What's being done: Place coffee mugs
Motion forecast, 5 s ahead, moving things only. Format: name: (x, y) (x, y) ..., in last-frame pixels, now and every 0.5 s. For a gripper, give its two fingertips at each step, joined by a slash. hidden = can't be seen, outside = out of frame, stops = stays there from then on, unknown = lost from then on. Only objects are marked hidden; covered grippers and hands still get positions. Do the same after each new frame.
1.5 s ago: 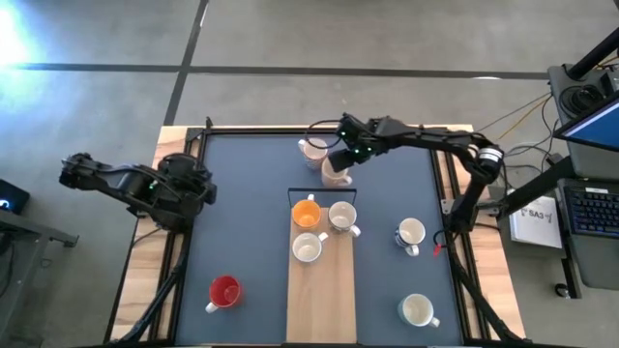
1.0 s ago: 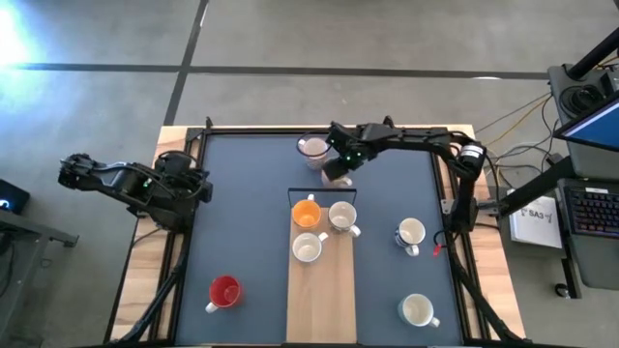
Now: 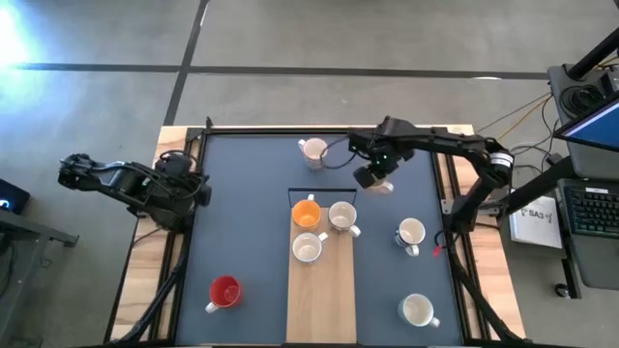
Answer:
cream mug with yellow rim: (374, 179) (370, 205) (366, 230) (362, 256) (353, 250) (345, 251) stops
robot's right gripper: (381, 174)/(381, 174) (388, 206)/(388, 206) (389, 234)/(389, 234) (362, 245)/(362, 245) (357, 241)/(357, 241) (350, 240)/(350, 240) (350, 245)/(350, 245) (352, 243)/(352, 243) (351, 245)/(351, 244) stops

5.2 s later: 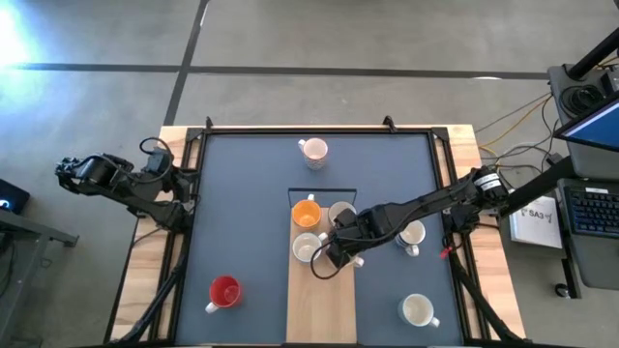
white mug with blue pattern: (410, 235) (410, 235) (410, 235) (410, 235) (410, 235) (408, 237) (399, 245) (392, 262) hidden hidden hidden
robot's right gripper: (347, 244)/(348, 244) (345, 245)/(349, 242) (348, 243)/(352, 239) (384, 237)/(389, 234) (397, 236)/(404, 232) (399, 240)/(404, 236) (390, 252)/(390, 251) (380, 268)/(380, 268) (378, 285)/(379, 284) (368, 295)/(368, 295) (356, 302)/(356, 302)

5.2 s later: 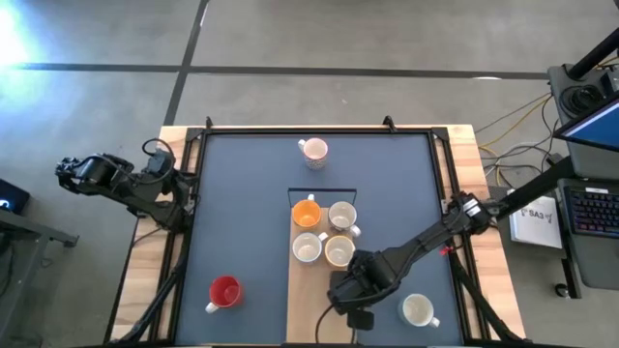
robot's left gripper: (197, 176)/(200, 178) (197, 175)/(199, 178) (196, 175)/(199, 178) (196, 176)/(199, 178) (196, 175)/(199, 178) (196, 175)/(199, 178) (197, 178)/(200, 181) (208, 201)/(210, 203) (222, 233)/(224, 236) (224, 257)/(226, 261) (214, 276)/(218, 279)
robot's right gripper: (356, 296)/(356, 295) (349, 301)/(349, 300) (344, 303)/(344, 302) (343, 303)/(343, 302) (344, 304)/(344, 303) (345, 307)/(345, 301) (346, 305)/(347, 298) (350, 264)/(352, 258) (378, 216)/(380, 211) (392, 215)/(394, 211) (397, 227)/(398, 224)

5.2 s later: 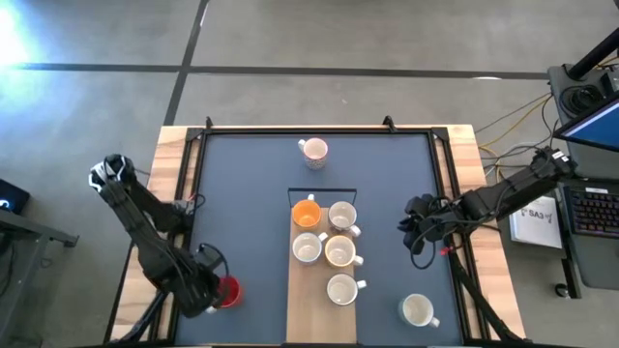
red mug with white handle: (224, 293) (225, 294) (239, 296) (261, 291) (275, 286) (287, 286) (297, 287) stops
robot's left gripper: (212, 282)/(216, 286) (216, 286)/(219, 288) (223, 290)/(223, 290) (245, 277)/(245, 277) (264, 276)/(264, 276) (279, 278)/(279, 278) (291, 277)/(291, 277) stops

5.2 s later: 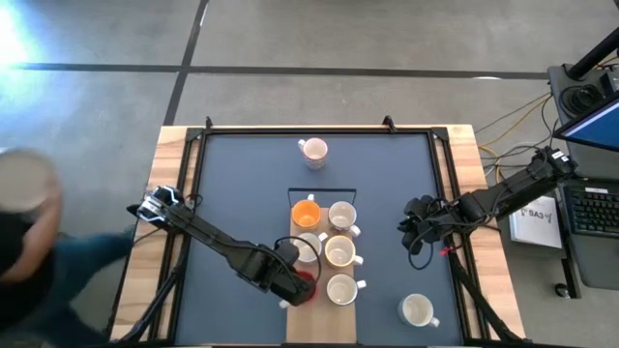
robot's left gripper: (290, 277)/(293, 279) (295, 272)/(299, 274) (301, 269)/(305, 272) (290, 254)/(293, 257) (275, 212)/(280, 218) (282, 168)/(284, 175) (299, 160)/(299, 169) (312, 153)/(312, 162) (310, 153)/(311, 162) (304, 154)/(303, 163) (299, 154)/(296, 161)

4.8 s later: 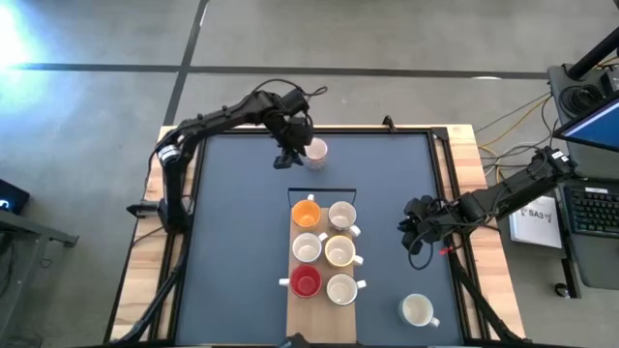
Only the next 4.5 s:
robot's left gripper: (305, 156)/(302, 164) (295, 144)/(295, 150) (304, 130)/(306, 136) (302, 139)/(305, 144) (303, 142)/(305, 147) (300, 136)/(298, 143) (293, 137)/(290, 141) (283, 144)/(282, 145) (288, 134)/(285, 137) (306, 133)/(303, 139)

